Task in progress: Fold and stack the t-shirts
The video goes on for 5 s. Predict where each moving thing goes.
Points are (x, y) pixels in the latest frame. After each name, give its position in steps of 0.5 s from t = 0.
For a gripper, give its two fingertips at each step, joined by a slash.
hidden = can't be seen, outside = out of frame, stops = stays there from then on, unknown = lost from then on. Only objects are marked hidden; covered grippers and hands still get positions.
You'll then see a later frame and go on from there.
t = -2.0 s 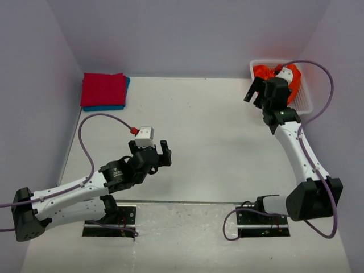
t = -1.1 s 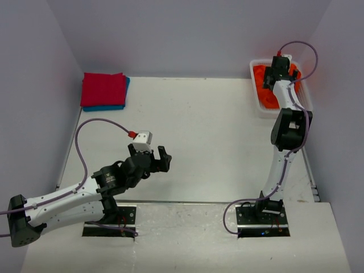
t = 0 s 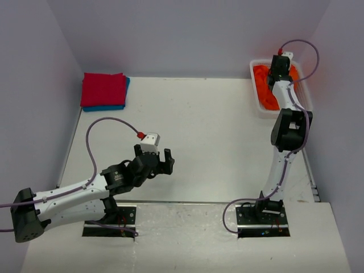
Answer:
orange t-shirt: (278, 86) (264, 64) (275, 80) (303, 123) (217, 114) (200, 118) (199, 118) (199, 118) (199, 118) (196, 119) (222, 139)
robot's left gripper: (155, 157)/(174, 159) (150, 154)/(170, 153) (137, 127)/(156, 122) (123, 122)/(144, 115) (112, 125)/(134, 117) (124, 127)/(145, 121) (131, 127)/(152, 123) (131, 126)/(151, 122) (130, 126)/(150, 122) (128, 131)/(149, 128) (129, 131)/(149, 128)
robot's right gripper: (281, 82)/(281, 82) (275, 14)/(275, 14) outside (336, 19)/(336, 19) (161, 66)/(181, 55) (232, 82)/(243, 82) (214, 135)/(223, 135) (219, 135)/(226, 136) (220, 137)/(220, 137) (219, 95)/(219, 95) (238, 86)/(238, 86)

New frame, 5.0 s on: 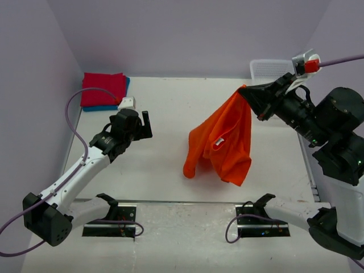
orange t-shirt: (222, 139) (205, 141) (165, 155) (180, 169) (184, 155) (184, 155) (184, 155) (184, 155) (183, 155) (180, 153) (179, 152)
robot's left gripper: (129, 131)/(149, 128) (128, 131)/(148, 127) (125, 131)/(145, 126) (125, 132)/(145, 127) (127, 134)/(147, 130) (169, 145)/(185, 149) (165, 138)/(183, 142) (153, 133)/(173, 135) (138, 132)/(158, 131) (122, 137)/(141, 131) (132, 133)/(149, 130)
robot's right gripper: (238, 86)/(238, 86) (197, 98)/(197, 98) (196, 142)/(196, 142) (184, 82)/(185, 81) (212, 103)/(222, 102) (206, 122)/(215, 121) (213, 147)/(222, 148) (209, 153)/(217, 154) (206, 154)/(206, 154) (171, 128)/(174, 127) (182, 134)/(196, 132)

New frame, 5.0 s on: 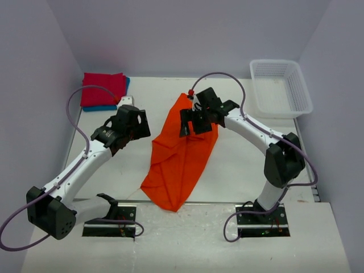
orange t-shirt: (179, 152) (179, 152) (179, 152) (179, 152) (183, 152) (186, 154) (187, 156) (187, 156) (187, 156) (187, 155) (191, 148)
robot's left gripper: (130, 133)/(147, 129) (148, 139)/(164, 138) (148, 139)/(164, 138) (148, 139)/(164, 137) (151, 140)/(167, 140) (174, 157)/(186, 160) (178, 157)/(183, 157) (182, 154)/(192, 156) (185, 156)/(187, 156) (174, 151)/(174, 151) (147, 144)/(147, 144)
robot's right gripper: (180, 135)/(195, 133) (188, 135)/(192, 135) (185, 127)/(190, 127) (189, 130)/(191, 130) (197, 122)/(197, 122) (210, 99)/(210, 99) (210, 111)/(210, 111) (210, 114)/(210, 114) (211, 114)/(211, 114) (220, 120)/(220, 120) (250, 105)/(250, 105)

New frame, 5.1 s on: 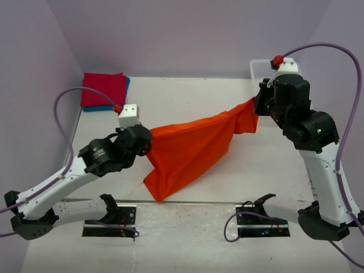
orange t-shirt: (192, 147) (180, 134) (210, 150) (209, 153) (205, 155) (199, 155) (179, 133) (177, 122) stops
robot's left gripper: (141, 137)/(141, 137) (104, 116)/(104, 116) (120, 108)/(120, 108) (128, 105)/(128, 105) (95, 100)/(95, 100) (146, 92)/(146, 92) (123, 95)/(123, 94) (134, 92)/(152, 90) (193, 125)/(193, 125) (207, 141)/(207, 141) (196, 139)/(196, 139)
robot's right gripper: (255, 97)/(255, 97) (263, 96)/(263, 96) (280, 110)/(280, 110) (258, 103)/(258, 103) (281, 152)/(281, 152) (221, 66)/(221, 66) (212, 79)/(219, 78) (223, 97)/(241, 97) (225, 140)/(231, 142) (222, 149)/(231, 153) (221, 152)/(231, 156)

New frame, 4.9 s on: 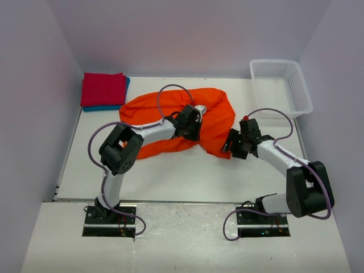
robot's left gripper: (200, 139)/(200, 139) (195, 140)/(195, 140) (194, 141)/(194, 141) (193, 140)/(193, 140) (191, 139)/(191, 139) (192, 134)/(192, 134) (203, 122)/(203, 122) (203, 130)/(203, 130) (203, 134)/(203, 134) stops
robot's right gripper: (221, 150)/(232, 155) (223, 155)/(230, 158) (224, 153)/(224, 153) (201, 125)/(205, 125) (204, 127)/(212, 128) (206, 130)/(208, 130) (209, 138)/(210, 138) (210, 139)/(210, 139) (207, 138)/(207, 138) (204, 135)/(204, 135) (201, 132)/(205, 132)

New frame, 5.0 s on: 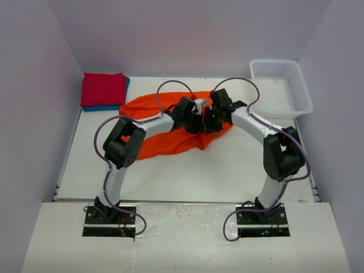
robot's left gripper: (205, 134)/(205, 134) (202, 131)/(202, 131) (199, 129)/(199, 129) (202, 131)/(202, 131) (203, 134)/(203, 134) (204, 134)/(204, 134) (204, 136)/(204, 136) (204, 135)/(204, 135) (194, 134)/(194, 134) (154, 131)/(157, 130) (128, 147)/(136, 145)
robot's right gripper: (202, 132)/(205, 132) (202, 133)/(206, 133) (202, 135)/(207, 135) (202, 135)/(207, 135) (202, 135)/(207, 135) (200, 134)/(205, 134) (200, 135)/(203, 135) (203, 136)/(203, 137) (207, 134)/(207, 134) (211, 141)/(211, 141) (209, 141)/(209, 141)

